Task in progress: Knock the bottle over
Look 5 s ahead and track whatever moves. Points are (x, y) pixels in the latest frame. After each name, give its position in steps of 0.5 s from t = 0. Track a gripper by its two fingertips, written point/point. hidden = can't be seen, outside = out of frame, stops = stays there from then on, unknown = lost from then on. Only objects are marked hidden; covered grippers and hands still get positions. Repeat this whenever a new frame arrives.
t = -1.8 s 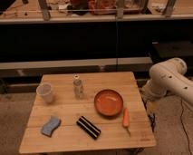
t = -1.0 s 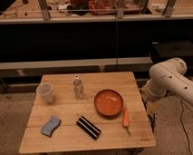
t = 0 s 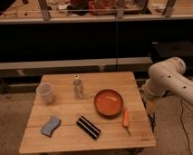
robot's right gripper: (146, 110)/(141, 88) (142, 106)/(136, 85) (136, 102)/(129, 82) (133, 100)/(126, 80) (130, 97)/(122, 78) (127, 94)/(118, 76) (125, 92)/(115, 74) (123, 89)/(113, 72) (122, 86)/(111, 69) (120, 84)/(109, 67) (119, 82)/(107, 65)

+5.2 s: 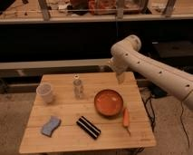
robot's right gripper: (119, 82)/(107, 65) (118, 80)/(106, 64) (117, 79)/(104, 63) (116, 79)/(103, 63) (114, 78)/(101, 62) (112, 77)/(99, 62) (107, 73)/(99, 65) (102, 70)/(99, 67) (100, 69)/(98, 67) (99, 69)/(96, 67) (96, 69)/(94, 67)

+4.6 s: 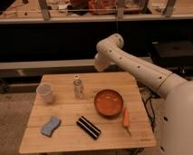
robot's right gripper: (98, 69)/(96, 67) (96, 69)/(94, 67) (94, 70)/(91, 68) (91, 71)/(89, 69) (89, 72)/(86, 70) (85, 73)/(83, 71) (82, 74)/(79, 72) (78, 76)/(76, 74) (77, 77)/(74, 75) (77, 79)/(74, 77) (77, 80)/(74, 78)

